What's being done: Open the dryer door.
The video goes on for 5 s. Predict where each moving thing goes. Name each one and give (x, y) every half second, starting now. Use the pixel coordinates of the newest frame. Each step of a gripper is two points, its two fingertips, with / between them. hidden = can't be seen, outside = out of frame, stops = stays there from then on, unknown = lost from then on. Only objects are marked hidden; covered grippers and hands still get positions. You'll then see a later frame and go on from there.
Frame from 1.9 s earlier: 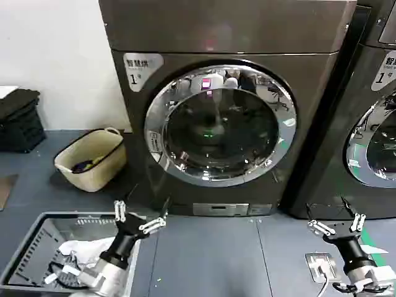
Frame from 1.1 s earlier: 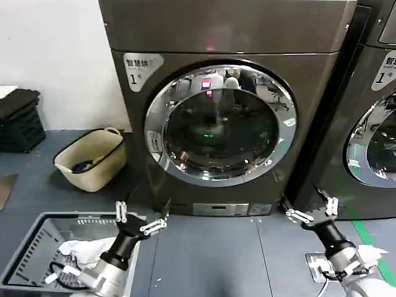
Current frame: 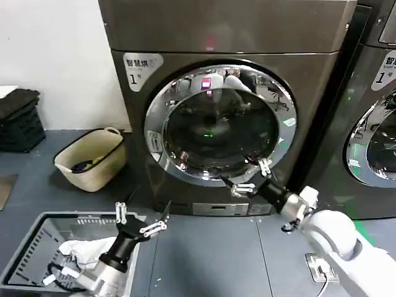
left gripper: (139, 186)/(171, 200) (140, 185)/(172, 199) (141, 186)/(173, 201) (142, 186)/(173, 201) (142, 186)/(173, 201) (142, 186)/(173, 201) (142, 186)/(174, 201) (141, 186)/(174, 200) (141, 186)/(173, 200) (137, 187)/(169, 202) (119, 203)/(154, 215)
right gripper: (220, 176)/(243, 155) (202, 165)/(224, 143) (186, 159)/(208, 137) (175, 158)/(196, 137) (165, 156)/(186, 137) (154, 155)/(176, 136) (148, 154)/(169, 135) (143, 157)/(165, 136) (138, 160)/(161, 139) (136, 167)/(160, 144) (136, 178)/(160, 154)

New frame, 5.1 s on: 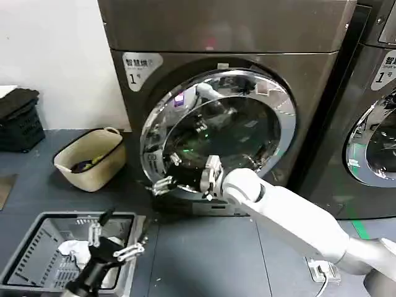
round glass dryer door with chrome rim: (218, 134) (216, 142) (218, 151) (225, 158) (230, 163) (236, 169) (247, 177) (269, 188) (301, 196) (337, 198) (361, 191)
left gripper: (115, 207)/(150, 218) (85, 197)/(121, 206) (95, 170)/(123, 184) (123, 161)/(143, 183) (158, 162)/(173, 187) (194, 163)/(203, 192) (223, 164)/(226, 198) (246, 163)/(251, 198) (264, 162)/(271, 198) (283, 159)/(292, 194) (299, 155)/(313, 188)
right gripper: (136, 181)/(160, 156) (138, 203)/(162, 173) (148, 231)/(171, 194) (164, 249)/(184, 207) (197, 245)/(215, 205) (229, 241)/(245, 204) (280, 230)/(303, 203) (356, 237)/(380, 216) outside outside outside

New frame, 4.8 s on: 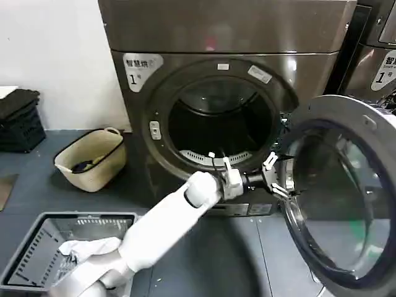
round glass dryer door with chrome rim: (353, 196) (372, 184) (372, 171) (371, 160) stops
left gripper: (295, 157)/(306, 191) (305, 152)/(322, 185) (308, 150)/(324, 183) (308, 150)/(323, 182) (295, 156)/(312, 189) (281, 162)/(301, 196) (258, 169)/(278, 202) (199, 183)/(209, 206) (140, 197)/(139, 209) (107, 220)/(101, 227) (97, 233)/(88, 243)

